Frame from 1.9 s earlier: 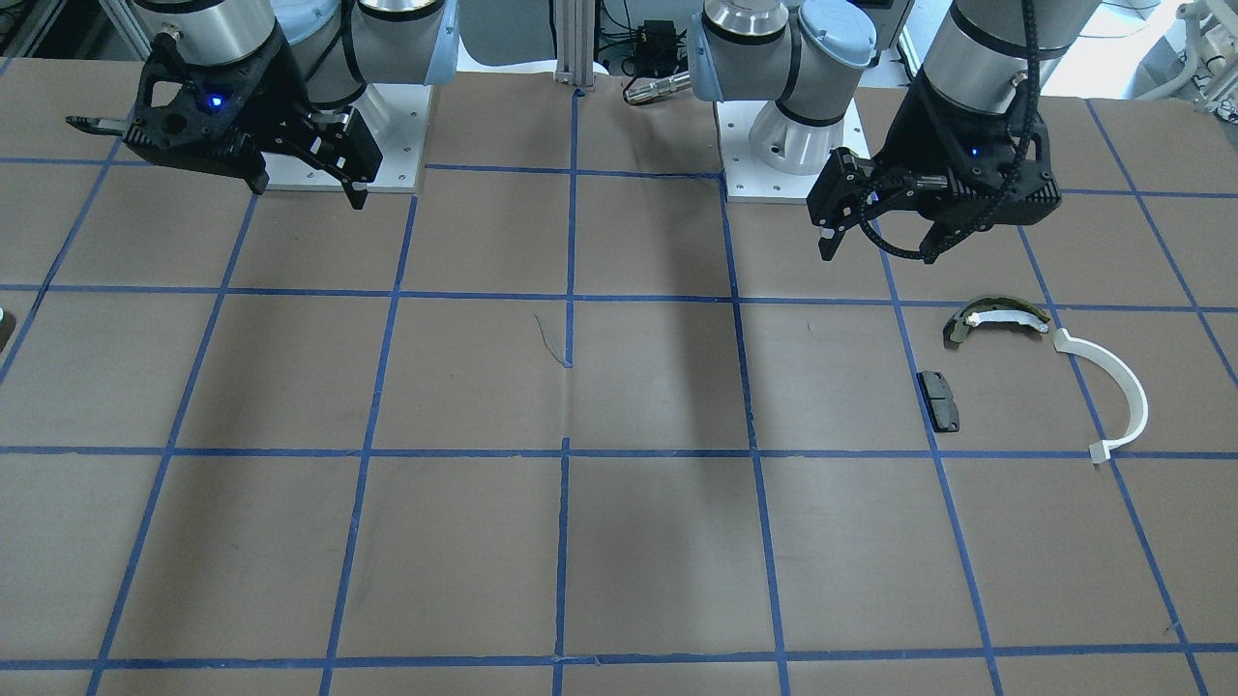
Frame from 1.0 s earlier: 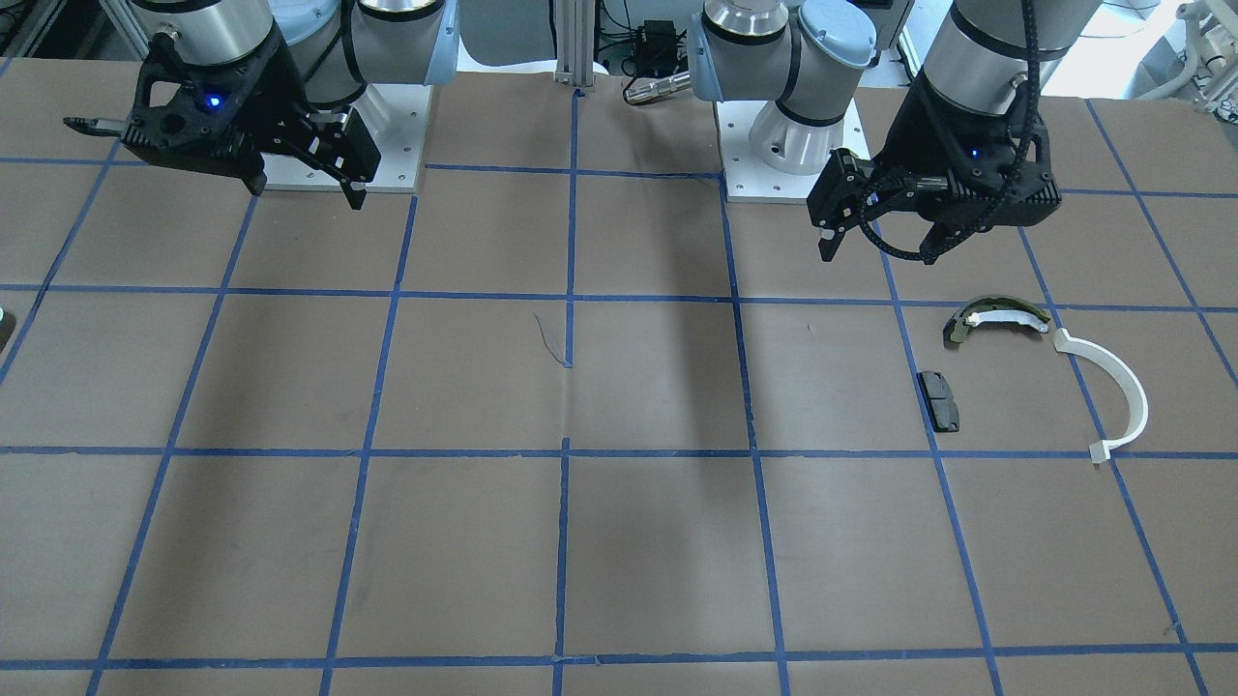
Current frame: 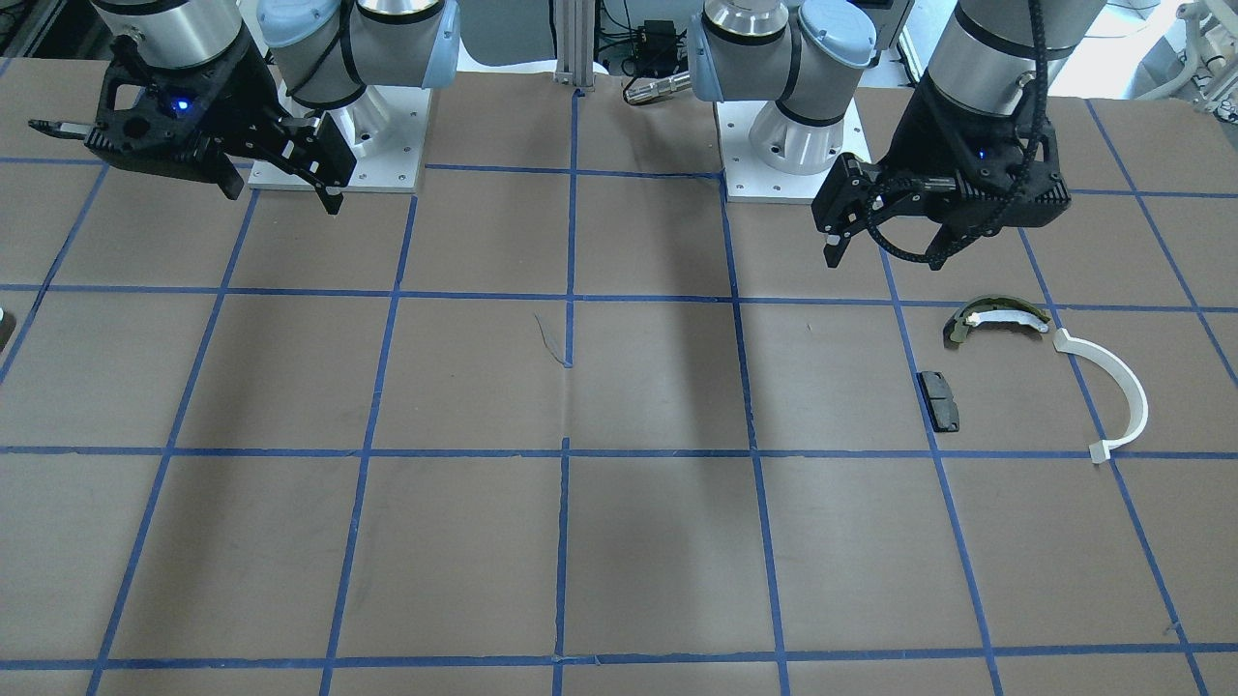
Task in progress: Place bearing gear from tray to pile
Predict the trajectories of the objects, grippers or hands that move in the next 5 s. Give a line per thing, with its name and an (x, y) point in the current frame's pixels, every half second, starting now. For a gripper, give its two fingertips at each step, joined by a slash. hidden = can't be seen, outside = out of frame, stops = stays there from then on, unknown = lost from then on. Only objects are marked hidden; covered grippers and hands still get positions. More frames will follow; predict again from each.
robot's right gripper: (333, 207)/(242, 193) (317, 211)/(227, 194) (195, 227)/(113, 198) (18, 250)/outside outside outside outside outside outside outside outside

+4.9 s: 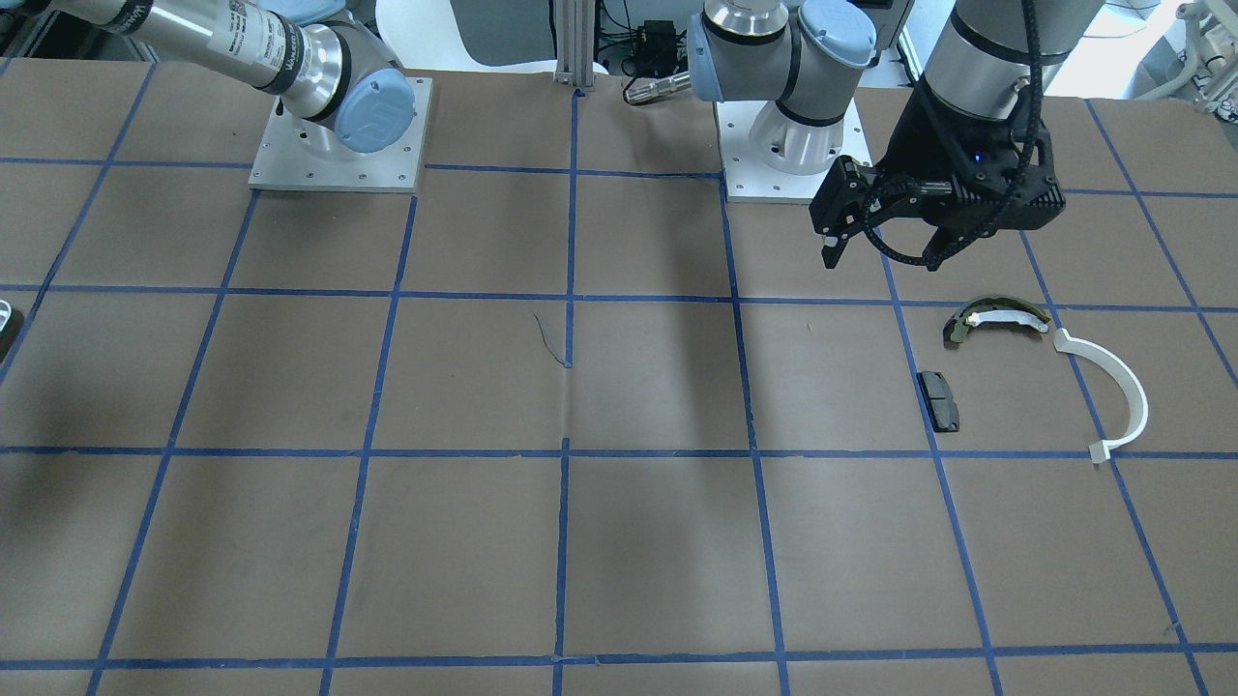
robot's left gripper: (922, 267)/(830, 264) (926, 260)/(833, 258) (930, 267)/(837, 265) (934, 269)/(841, 267) (932, 268)/(839, 267) (931, 268)/(838, 266) (930, 269)/(838, 268) (929, 269)/(837, 267) (925, 278)/(835, 278) (825, 344)/(744, 345) (713, 400)/(640, 401)
robot's right gripper: outside outside outside (106, 493)/(87, 482) (395, 473)/(376, 464) (541, 429)/(524, 422) (585, 399)/(570, 393) (603, 392)/(575, 381) (574, 431)/(508, 411) (365, 442)/(293, 425) (118, 397)/(39, 387)

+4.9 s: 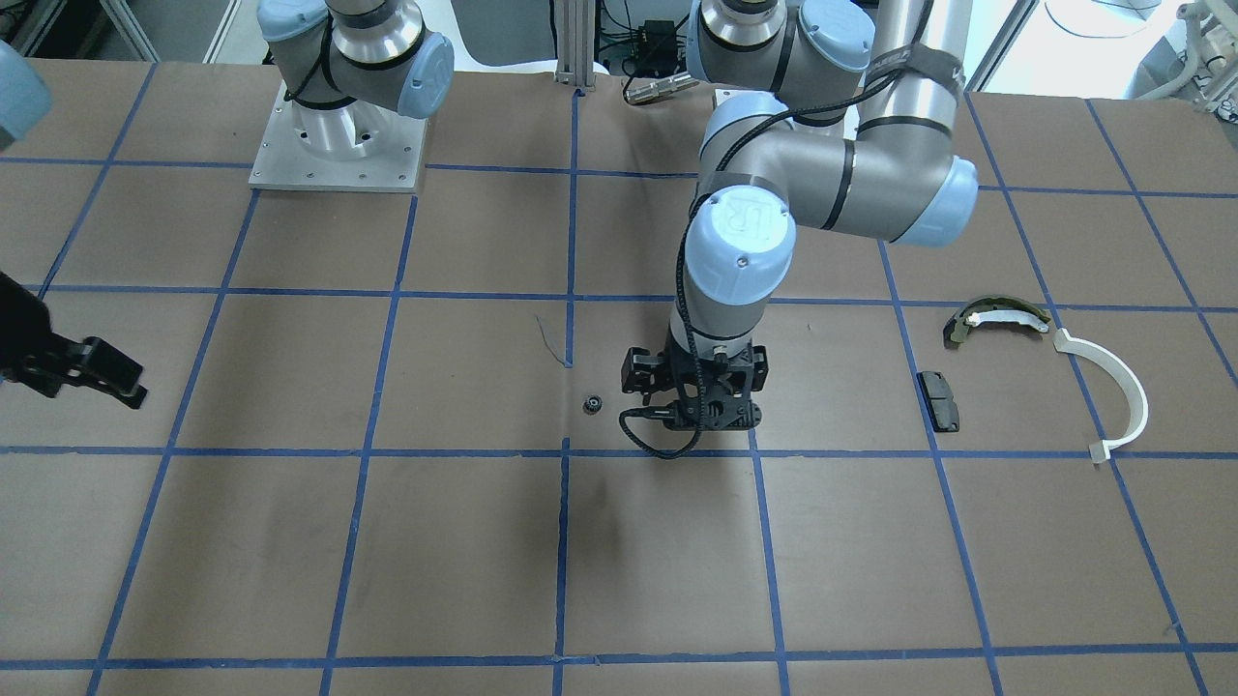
small black bearing gear: (592, 404) hidden hidden hidden hidden hidden hidden hidden hidden hidden (992, 418)
robot's left gripper: (723, 397)/(650, 398) (654, 407)/(586, 408) (633, 406)/(568, 407) (617, 405)/(575, 405) (610, 409)/(593, 408) (742, 433)/(723, 434) (914, 426)/(894, 427) (1025, 410)/(1007, 410) (1017, 411)/(1000, 412) (1035, 413)/(997, 414) (1074, 391)/(1007, 393)
robot's right gripper: (143, 404)/(65, 393) outside outside outside outside outside outside outside outside outside (20, 431)/(1, 426)

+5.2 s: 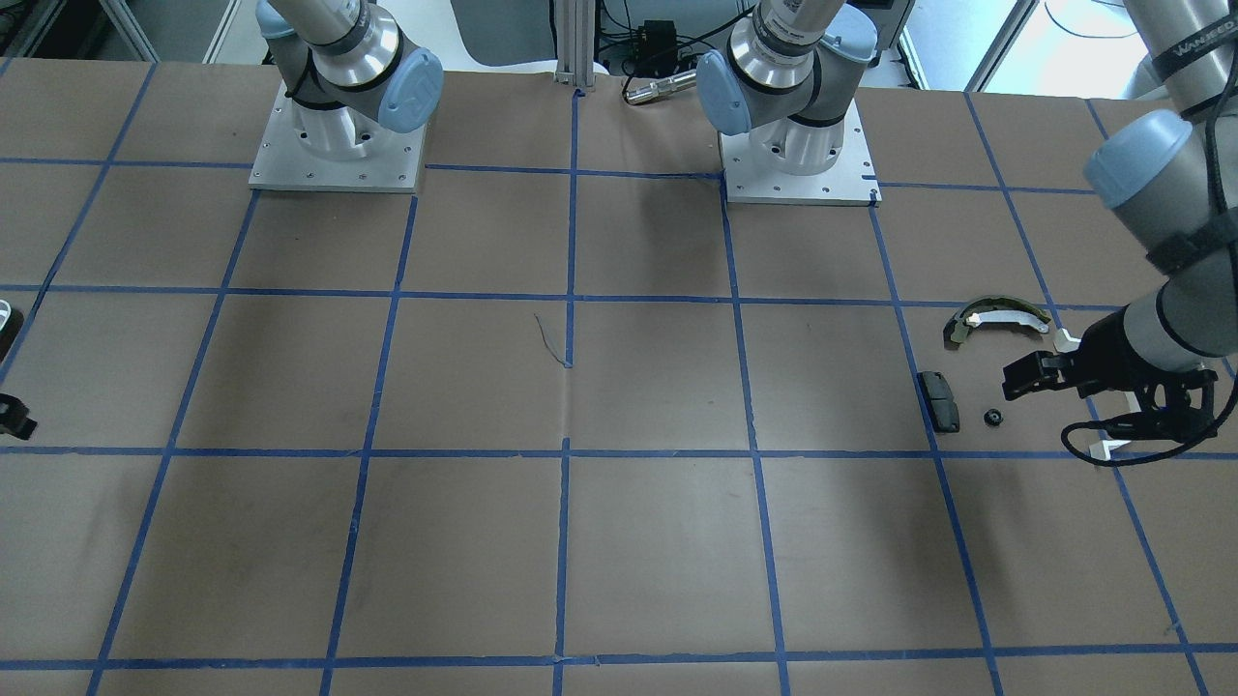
robot's left gripper: (1069, 378)/(995, 382) (1004, 306)/(915, 315) (955, 266)/(864, 274) (922, 269)/(833, 272) (914, 273)/(825, 275) (907, 277)/(818, 281) (816, 328)/(733, 330) (703, 387)/(631, 389) (660, 413)/(594, 418) (637, 406)/(573, 410) (634, 402)/(576, 404)
robot's right gripper: (118, 454)/(100, 447) (372, 450)/(355, 441) (515, 418)/(499, 409) (582, 406)/(567, 398) (608, 407)/(591, 397) (612, 425)/(558, 394) (494, 431)/(432, 405) (354, 367)/(280, 348) (305, 298)/(222, 278) (300, 276)/(213, 260) (305, 271)/(216, 258)

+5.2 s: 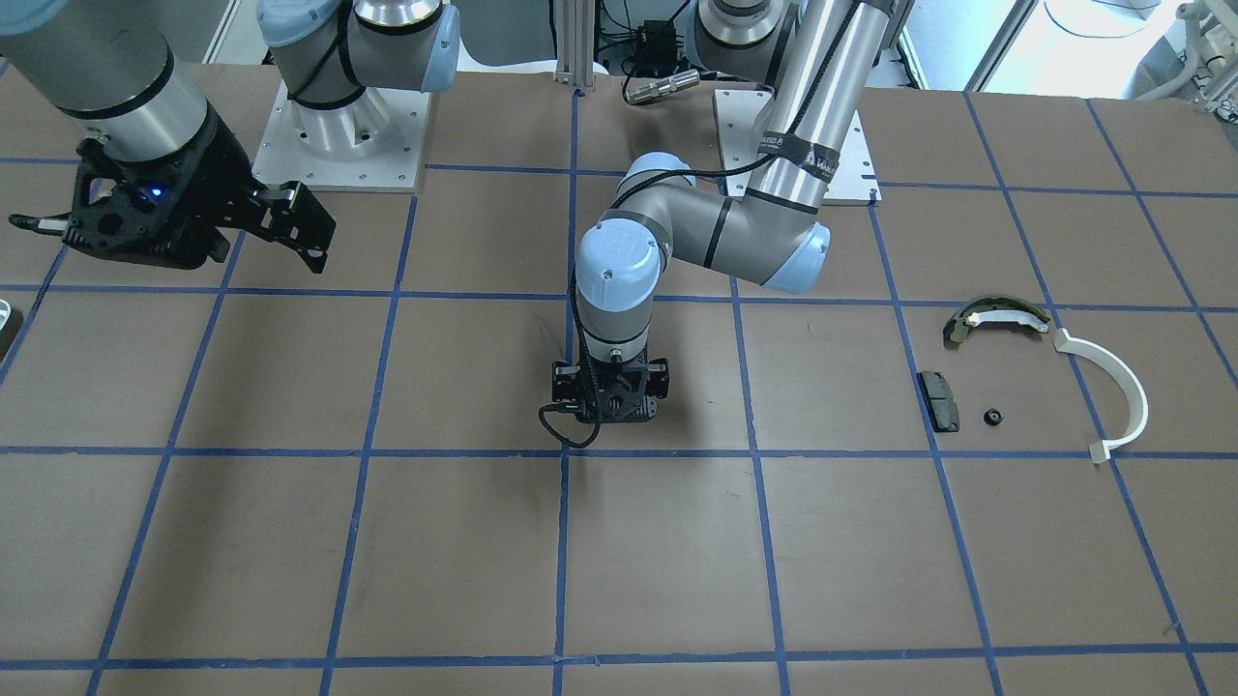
robot's left gripper: (631, 407)/(584, 409) (621, 413)/(600, 414) (639, 413)/(616, 415) (803, 424)/(779, 427) (986, 416)/(964, 417) (1030, 416)/(1009, 417) (1030, 418)/(1010, 419) (1038, 420)/(1009, 420) (1073, 412)/(1009, 413) (1078, 387)/(1006, 389) (1036, 337)/(949, 348)
robot's right gripper: (319, 265)/(230, 255) (352, 255)/(261, 249) (347, 245)/(255, 239) stops

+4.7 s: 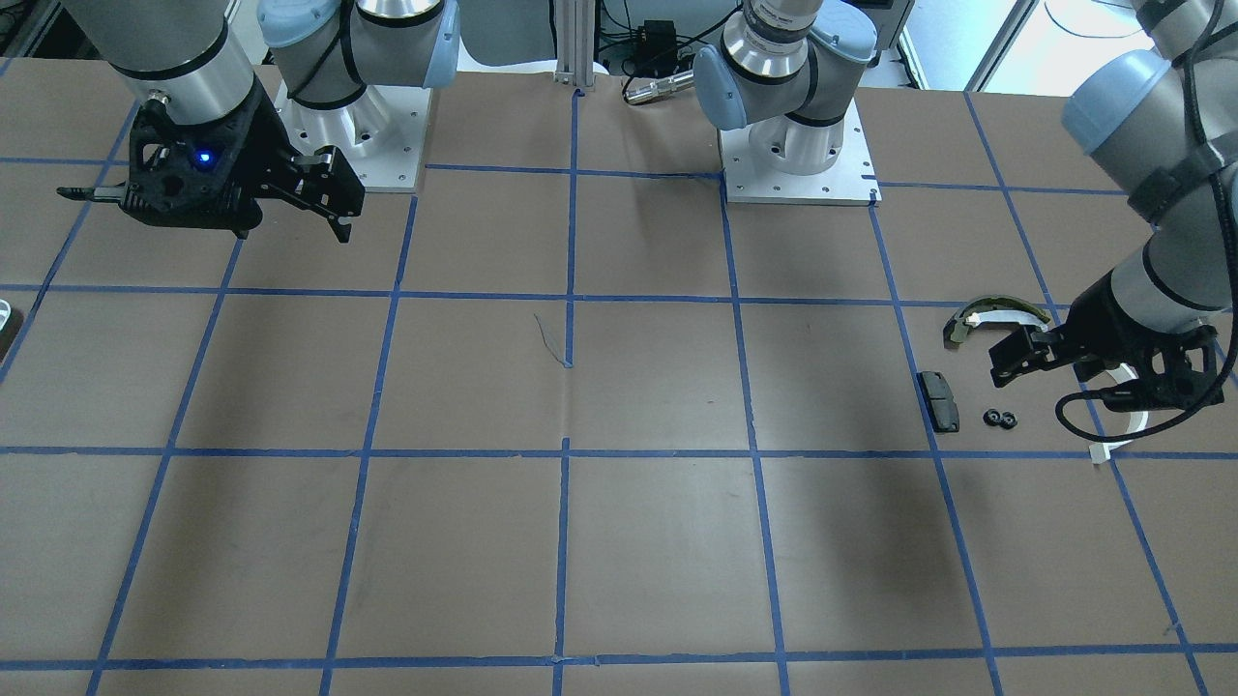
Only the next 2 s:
robot's left gripper: (1072, 375)/(996, 380) (998, 317)/(906, 327) (897, 289)/(801, 293) (880, 287)/(785, 279) (899, 258)/(804, 251)

